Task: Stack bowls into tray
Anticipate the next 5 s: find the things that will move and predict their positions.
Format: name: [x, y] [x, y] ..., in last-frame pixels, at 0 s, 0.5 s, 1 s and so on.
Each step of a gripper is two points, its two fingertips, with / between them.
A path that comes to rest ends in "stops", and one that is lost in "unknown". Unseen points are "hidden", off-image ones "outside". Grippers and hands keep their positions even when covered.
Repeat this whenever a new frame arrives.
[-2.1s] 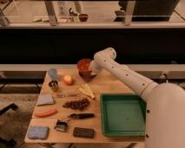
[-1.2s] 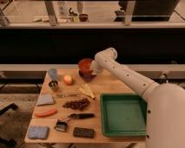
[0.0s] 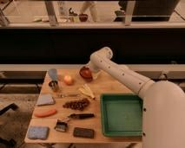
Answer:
red bowl: [88, 73] [88, 73] [88, 73] [88, 73] [88, 73] [88, 73] [88, 73] [88, 73] [88, 72] [89, 73] [91, 70]
dark purple bowl: [88, 74] [88, 74] [88, 74] [88, 74] [88, 74] [88, 74] [88, 74] [88, 74] [88, 73] [89, 74] [91, 71]
robot's right gripper: [95, 77]/[85, 64] [94, 78]/[85, 64] [94, 80]/[84, 67] [94, 83]/[84, 70] [94, 83]/[85, 71] [94, 83]/[85, 71] [94, 83]/[85, 71] [92, 81]/[88, 74] [94, 78]/[94, 77] [94, 79]/[93, 78] [96, 73]/[96, 73]

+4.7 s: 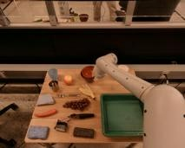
red bowl: [89, 73] [93, 68] [98, 68] [108, 79] [122, 91] [129, 98] [127, 100] [124, 98] [125, 105] [126, 113] [124, 113]
dark purple bowl: [89, 74] [92, 70] [98, 70] [107, 80] [121, 92] [128, 99] [127, 101] [123, 99] [125, 107] [126, 116] [125, 116]
robot's right gripper: [94, 77]/[94, 76] [98, 71]/[98, 70] [105, 75]/[104, 74] [114, 88]/[113, 86] [128, 101]/[128, 100] [135, 109]/[134, 108] [132, 111]/[132, 110] [130, 114]/[127, 100] [130, 111]/[125, 88] [132, 119]/[127, 94] [131, 118]/[125, 93]

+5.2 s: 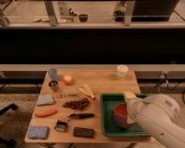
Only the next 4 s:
red bowl: [124, 113] [125, 113] [126, 113] [123, 113] [128, 113] [123, 113] [126, 113] [125, 113] [123, 113]
robot's right gripper: [130, 117]/[125, 92] [131, 117]/[125, 92] [130, 116]/[125, 91] [130, 115]/[125, 90] [130, 115]/[125, 90] [130, 114]/[126, 89] [130, 114]/[126, 89] [129, 112]/[125, 91] [129, 114]/[125, 89]

